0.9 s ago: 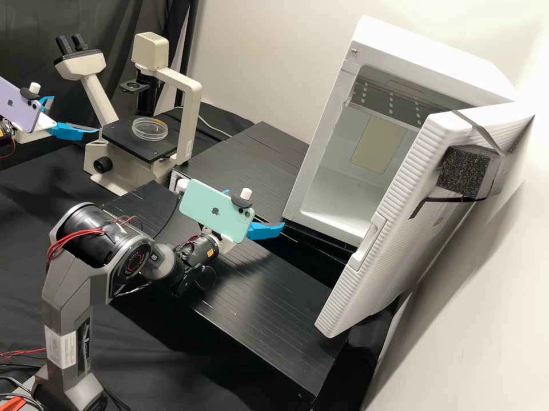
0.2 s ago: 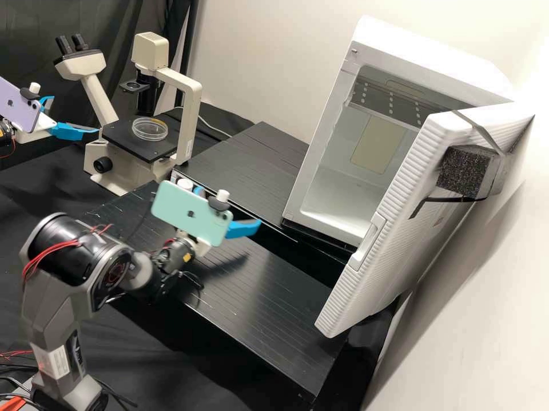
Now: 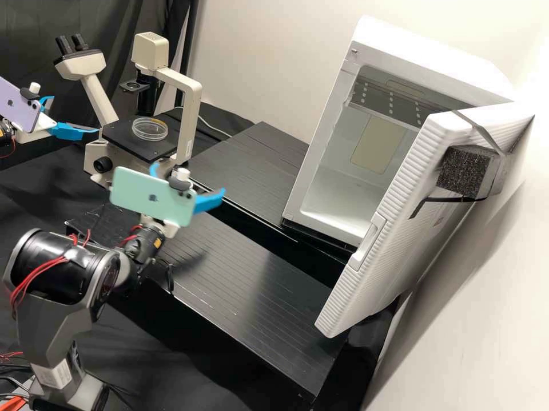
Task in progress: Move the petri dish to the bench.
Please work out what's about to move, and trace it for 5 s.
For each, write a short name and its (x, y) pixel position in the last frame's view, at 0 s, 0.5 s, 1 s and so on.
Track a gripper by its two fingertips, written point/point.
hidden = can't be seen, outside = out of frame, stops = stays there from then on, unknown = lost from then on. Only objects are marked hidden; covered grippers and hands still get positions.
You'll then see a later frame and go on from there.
robot's right gripper: (226, 196)/(151, 167) (185, 148)/(105, 131) (176, 140)/(101, 125) (173, 140)/(102, 123) (178, 145)/(112, 122) (173, 137)/(105, 122) (176, 141)/(111, 125) (163, 135)/(127, 128) stops

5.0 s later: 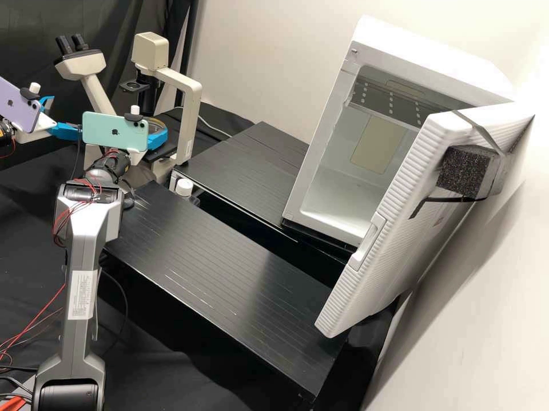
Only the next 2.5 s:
clear petri dish: (148, 129) (150, 136) (177, 159) (208, 215) (216, 247) (217, 249)
robot's right gripper: (165, 139)/(129, 131) (166, 137)/(128, 128) (195, 164)/(155, 153) (221, 221)/(183, 205) (233, 253)/(196, 235) (240, 263)/(174, 230)

